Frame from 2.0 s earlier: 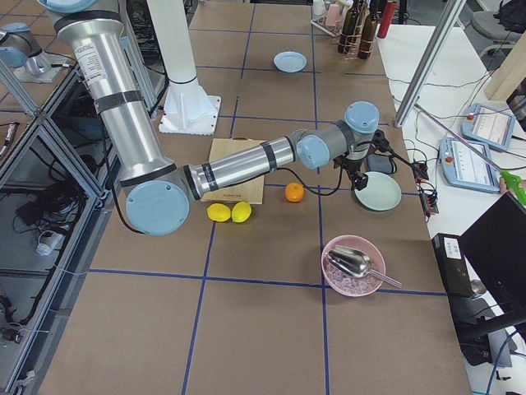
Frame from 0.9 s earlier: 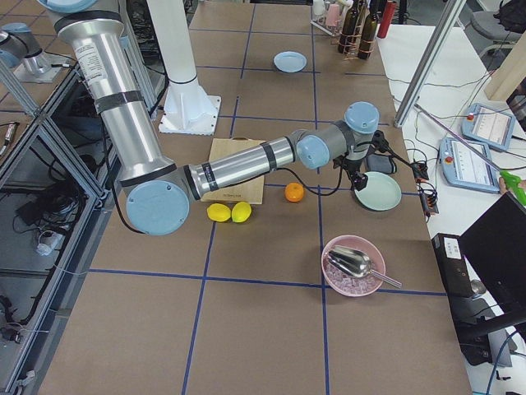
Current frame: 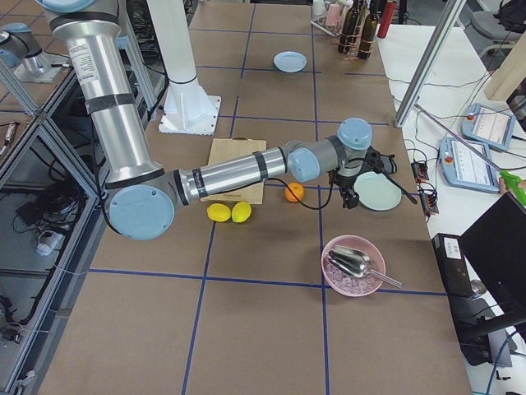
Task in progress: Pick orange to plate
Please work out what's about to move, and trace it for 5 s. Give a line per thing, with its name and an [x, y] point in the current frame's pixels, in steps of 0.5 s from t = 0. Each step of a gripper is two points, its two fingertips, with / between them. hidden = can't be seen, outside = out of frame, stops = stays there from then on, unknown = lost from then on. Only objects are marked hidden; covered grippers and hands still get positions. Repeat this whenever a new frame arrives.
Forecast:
light blue plate: [290, 62] [290, 62] [290, 62] [290, 62] [290, 62] [290, 62] [290, 62] [288, 74] [285, 91] [283, 104] [281, 110]
right gripper: [351, 208]/[351, 202] [339, 222]/[339, 215] [336, 223]/[336, 216] [335, 224]/[335, 217] [334, 225]/[334, 218] [334, 225]/[334, 219] [334, 224]/[334, 218] [334, 223]/[334, 217] [335, 223]/[335, 216] [331, 218]/[331, 211] [319, 205]/[319, 197]
left gripper: outside outside [295, 22]/[296, 18] [294, 35]/[295, 31] [293, 48]/[293, 43] [292, 56]/[292, 51] [291, 56]/[292, 52] [288, 66]/[289, 63] [284, 82]/[285, 78] [282, 94]/[283, 90] [281, 99]/[282, 95]

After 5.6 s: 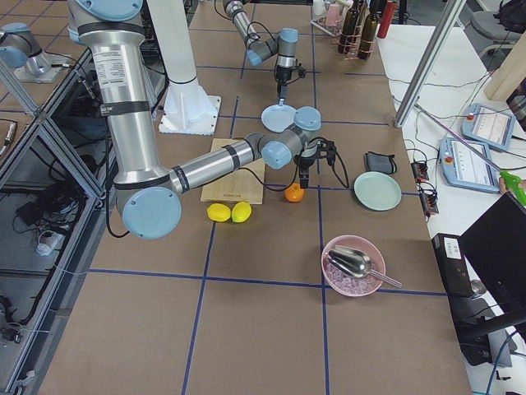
orange: [294, 192] [294, 192] [294, 192] [294, 191] [292, 180] [287, 155] [282, 130] [280, 114] stops
right gripper: [304, 188]/[303, 179] [301, 195]/[300, 184] [298, 202]/[298, 189] [297, 203]/[296, 190] [293, 191]/[294, 178] [286, 165]/[290, 154] [280, 138]/[285, 129] [276, 122]/[283, 114] [279, 124]/[285, 115] stops
left gripper: [281, 106]/[281, 102] [281, 105]/[281, 101] [281, 105]/[281, 100] [281, 104]/[281, 99] [280, 99]/[281, 93] [279, 86]/[279, 81] [278, 74]/[278, 68] [277, 66]/[277, 60] stops

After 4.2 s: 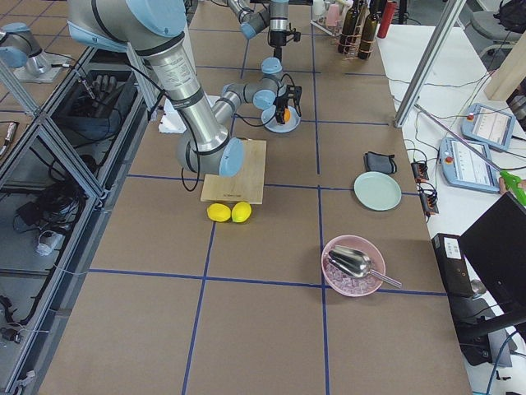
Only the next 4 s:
right gripper: [279, 124]/[286, 115] [281, 123]/[286, 113] [282, 121]/[285, 110] [307, 167]/[309, 157] [333, 214]/[334, 205] [341, 247]/[341, 238] [340, 262]/[340, 254] stops
left gripper: [277, 66]/[277, 60] [278, 64]/[278, 58] [279, 63]/[279, 57] [290, 44]/[290, 39] [301, 24]/[302, 20] outside outside outside outside

